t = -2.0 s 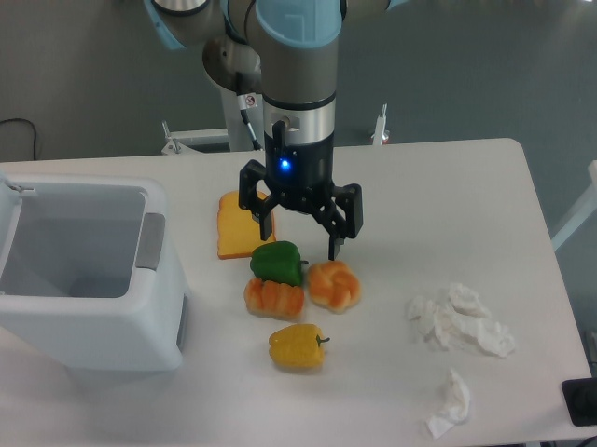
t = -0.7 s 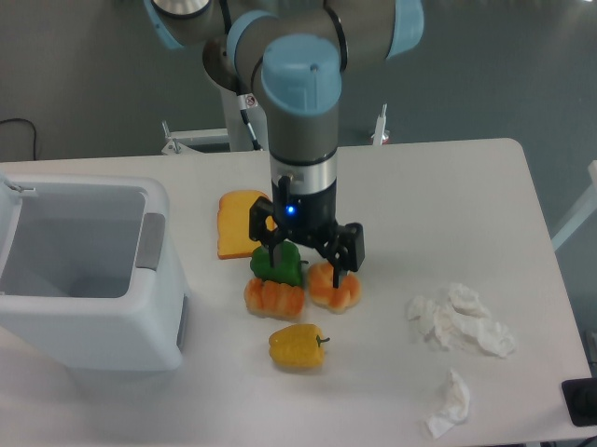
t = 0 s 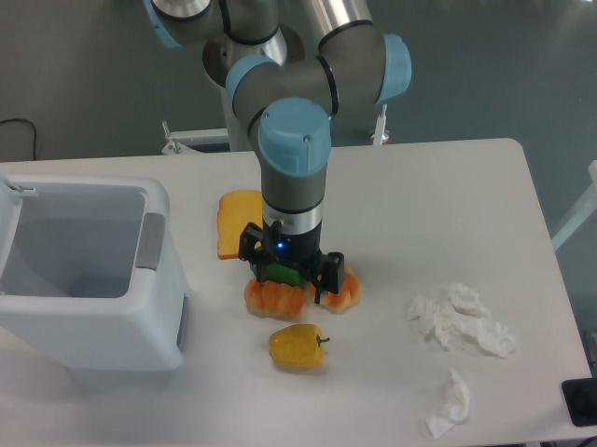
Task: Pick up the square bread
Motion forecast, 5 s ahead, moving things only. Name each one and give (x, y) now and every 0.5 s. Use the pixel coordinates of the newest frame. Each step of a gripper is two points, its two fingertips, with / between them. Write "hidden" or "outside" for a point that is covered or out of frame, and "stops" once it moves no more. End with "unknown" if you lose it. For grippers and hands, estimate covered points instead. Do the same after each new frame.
ridged rectangular bread: (274, 298) (274, 298) (274, 298) (274, 298) (274, 298) (273, 298) (274, 302) (276, 306) (289, 307) (317, 302) (361, 317)
gripper: (317, 298)/(263, 278) (309, 298)/(260, 279) (304, 303)/(256, 284) (302, 301)/(257, 283) (299, 303)/(255, 284) (296, 304)/(256, 286) (279, 300)/(270, 295) (282, 306)/(272, 301) (294, 307)/(284, 301) (323, 301)/(313, 295) (346, 294)/(333, 286)

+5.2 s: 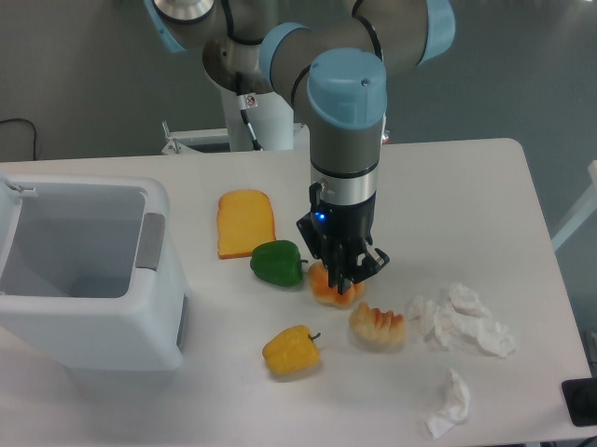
gripper: (346, 290)/(334, 282) (345, 288)/(332, 279) (369, 295)/(325, 260) (398, 317)/(366, 274) (396, 340)/(372, 294) (393, 339)/(371, 294) (392, 343)/(367, 298) (396, 344)/(369, 299) (388, 338)/(363, 295) (385, 339)/(363, 299) (381, 334)/(366, 307)

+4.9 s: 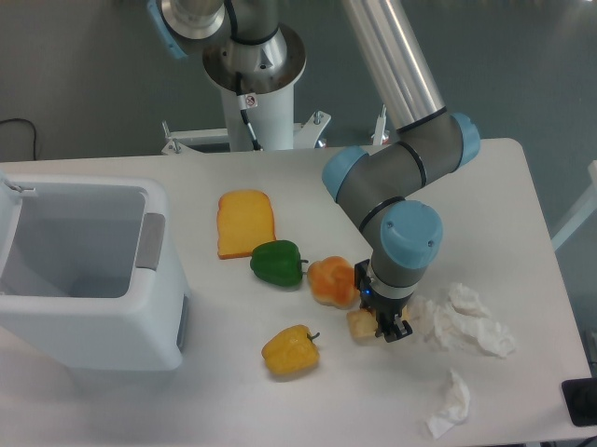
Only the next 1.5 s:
ridged rectangular bread: (377, 321) (383, 325) (396, 323) (397, 293)
gripper: (381, 335)/(365, 306) (384, 333)/(372, 311) (404, 333)/(389, 311) (403, 302)/(386, 283)

